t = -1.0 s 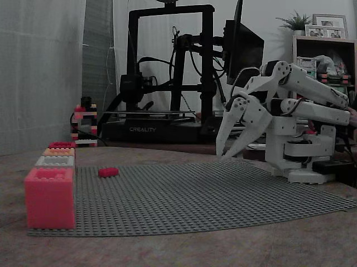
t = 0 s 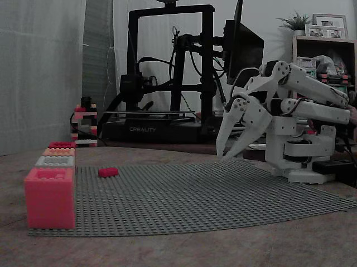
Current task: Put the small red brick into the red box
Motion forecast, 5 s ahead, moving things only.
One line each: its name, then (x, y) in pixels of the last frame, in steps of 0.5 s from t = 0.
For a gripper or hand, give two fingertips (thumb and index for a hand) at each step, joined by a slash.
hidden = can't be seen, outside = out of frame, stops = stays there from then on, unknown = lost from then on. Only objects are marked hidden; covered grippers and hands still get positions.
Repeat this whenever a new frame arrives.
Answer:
small red brick: (108, 172) (108, 172) (108, 172) (108, 172) (108, 172) (108, 172) (108, 172) (108, 172) (109, 172) (93, 143) (71, 136)
human hand on the left: outside (308, 108)/(304, 112) (299, 111)/(295, 114) (294, 112)/(290, 116) (292, 112)/(288, 116) (292, 113)/(288, 116) (292, 113)/(288, 117) (292, 115)/(288, 118) (292, 114)/(288, 117) (288, 102)/(284, 105) outside
human hand on the right: (348, 107)/(346, 112) (342, 96)/(340, 100) (331, 86)/(328, 90) (325, 84)/(322, 87) (322, 84)/(319, 87) (319, 85)/(316, 88) (316, 85)/(313, 88) (316, 85)/(312, 89) (316, 86)/(312, 90) (316, 85)/(312, 88) (313, 87)/(310, 91)
gripper: (221, 159)/(221, 159) (210, 150)/(206, 148) (166, 157)/(160, 154) (129, 168)/(122, 164) (116, 165)/(109, 159) (115, 165)/(107, 160) (114, 172)/(105, 167) (113, 176)/(106, 173) (112, 176)/(108, 174) (96, 149)/(92, 146) (69, 137)/(66, 133)

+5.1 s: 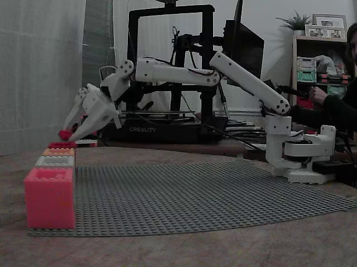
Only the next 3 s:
human hand on the left: outside outside outside (300, 99)/(296, 102) (308, 112)/(304, 115) outside outside
human hand on the right: (312, 87)/(309, 91) (313, 87)/(310, 91) (325, 86)/(321, 90) (337, 88)/(334, 92) (343, 103)/(343, 107) (351, 108)/(349, 113) (350, 109)/(348, 113)
gripper: (67, 141)/(64, 137) (63, 142)/(59, 135) (72, 140)/(71, 138) (120, 118)/(120, 118) (197, 150)/(197, 150) (219, 158)/(219, 158) (221, 159)/(221, 159)

